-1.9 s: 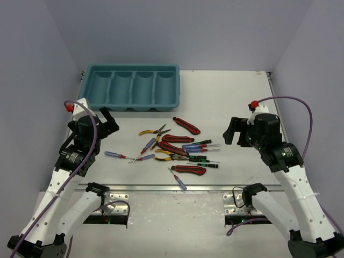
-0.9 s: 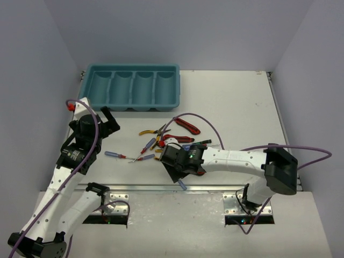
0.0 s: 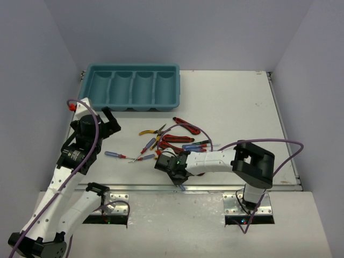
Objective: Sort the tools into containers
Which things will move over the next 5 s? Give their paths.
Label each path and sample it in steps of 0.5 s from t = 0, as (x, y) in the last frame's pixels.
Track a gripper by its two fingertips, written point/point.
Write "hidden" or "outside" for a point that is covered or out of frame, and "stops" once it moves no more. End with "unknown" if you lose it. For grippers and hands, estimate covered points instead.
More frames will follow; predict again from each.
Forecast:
small blue and red screwdriver: (178, 181) (170, 156) (161, 148) (157, 135) hidden hidden (97, 77) hidden hidden (101, 96) (101, 96)
robot's left gripper: (95, 128)/(115, 120) (130, 124)/(144, 125) (152, 128)/(157, 130) (159, 126)/(159, 126) (143, 90)/(143, 90) (106, 62)/(106, 62) (91, 67)/(91, 67) (95, 67)/(95, 67) (91, 73)/(104, 74) (72, 74)/(91, 61) (82, 113)/(100, 103)
robot's right gripper: (179, 183)/(179, 183) (171, 157)/(171, 157) (159, 148)/(160, 148) (155, 146)/(157, 145) (177, 134)/(194, 128) (196, 144)/(213, 137) (195, 147)/(212, 139) (194, 148)/(211, 140) (191, 149)/(208, 142) (148, 151)/(160, 138) (137, 145)/(153, 137)

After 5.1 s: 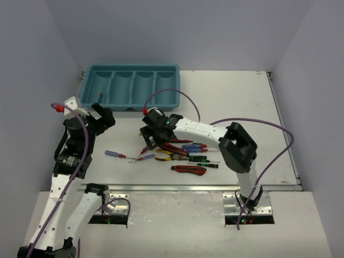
blue and red screwdriver: (199, 146) (199, 146) (199, 146) (199, 146) (198, 148) (201, 142) (197, 136) (180, 141) (163, 122) (146, 89) hidden
robot's left gripper: (93, 121)/(111, 113) (103, 124)/(122, 118) (105, 123)/(124, 119) (106, 123)/(124, 119) (106, 123)/(125, 119) (107, 123)/(125, 118) (137, 118)/(148, 118) (165, 116)/(169, 118) (169, 108)/(171, 108) (113, 59)/(116, 58) (88, 57)/(90, 57)
robot's right gripper: (151, 146)/(167, 138) (193, 146)/(198, 138) (193, 146)/(195, 142) (191, 147)/(192, 144) (190, 147)/(191, 144) (193, 141)/(194, 139) (180, 130)/(181, 128) (166, 133)/(166, 131) (163, 134)/(169, 125) (199, 125)/(216, 120) (202, 139)/(219, 133)

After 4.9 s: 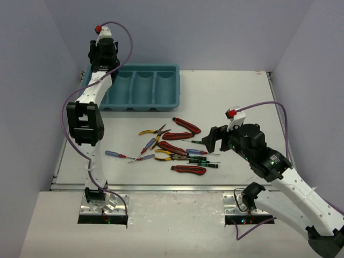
blue and red screwdriver: (202, 152) (202, 152) (202, 152) (201, 150) (200, 144) (199, 137) (188, 135) (175, 137) (168, 108) hidden hidden
robot's left gripper: (88, 54)/(91, 54) (87, 70)/(98, 70) (77, 55)/(98, 46) (112, 113)/(127, 106) (110, 111)/(127, 107) (116, 113)/(132, 111) (163, 117)/(169, 122) (175, 118)/(177, 120) (175, 101)/(177, 102) (98, 61)/(100, 60) (88, 66)/(92, 66)
robot's right gripper: (203, 138)/(220, 132) (196, 140)/(213, 135) (194, 140)/(208, 132) (194, 150)/(197, 144) (195, 155)/(197, 151) (200, 145)/(201, 144) (177, 133)/(178, 131) (171, 134)/(171, 133) (173, 129)/(183, 120) (204, 127)/(221, 119) (200, 139)/(216, 130)

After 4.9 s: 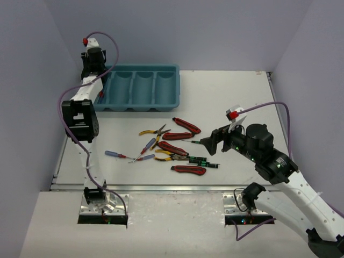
blue and red screwdriver: (119, 156) (119, 156) (120, 154) (120, 154) (121, 152) (119, 153) hidden hidden (103, 94) stops
robot's left gripper: (85, 66)/(88, 65) (78, 61)/(96, 56) (101, 125)/(115, 111) (114, 158)/(126, 143) (115, 158)/(121, 152) (115, 150)/(116, 148) (97, 101)/(99, 99) (87, 68)/(89, 68) (81, 68)/(100, 68) (135, 91)/(154, 92) (147, 137)/(157, 141)
robot's right gripper: (201, 139)/(217, 129) (191, 142)/(206, 133) (192, 137)/(207, 129) (194, 138)/(211, 131) stops

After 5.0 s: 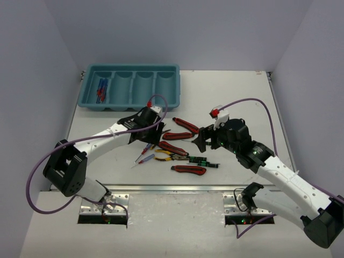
blue and red screwdriver: (145, 149) (145, 149) (144, 149) (139, 139) (122, 109) (103, 96) (96, 92) stops
small blue and red screwdriver: (144, 161) (144, 161) (144, 161) (144, 161) (144, 161) (144, 161) (144, 161) (144, 161) (143, 160) (140, 158) (133, 139)
robot's left gripper: (147, 138)/(157, 141) (141, 144)/(149, 147) (143, 148)/(147, 150) (139, 147)/(141, 148) (103, 91)/(106, 91) (83, 80)/(95, 79) (107, 79)/(126, 79) (137, 149)/(151, 159) (141, 155)/(152, 163) (146, 158)/(147, 159) (134, 135)/(135, 136)

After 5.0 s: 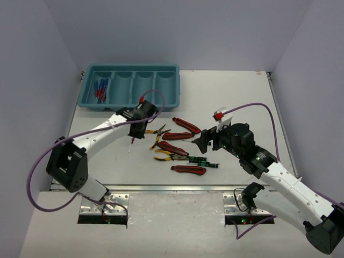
small blue and red screwdriver: (133, 139) hidden hidden (101, 90) (101, 90) (101, 90) (101, 90) (101, 90) (101, 90) (101, 90) hidden
red and black utility knife: (187, 126) (187, 126) (187, 126) (187, 126) (187, 126) (188, 124) (207, 124) (195, 114) (185, 114) (174, 104) (129, 85)
robot's left gripper: (134, 135)/(135, 136) (83, 72)/(85, 72) (84, 82)/(100, 82) (86, 84)/(104, 73) (112, 122)/(127, 115) (103, 124)/(121, 119) (107, 127)/(124, 122) (158, 120)/(168, 120) (179, 105)/(188, 104) (184, 97)/(186, 97) (119, 70)/(121, 70)
robot's right gripper: (195, 140)/(211, 131) (195, 139)/(211, 131) (194, 141)/(209, 133) (193, 142)/(209, 135) (188, 122)/(201, 114) (188, 128)/(193, 123) (207, 129)/(211, 126) (195, 116)/(200, 114) (181, 121)/(186, 119) (178, 119)/(194, 114) (208, 124)/(226, 120)

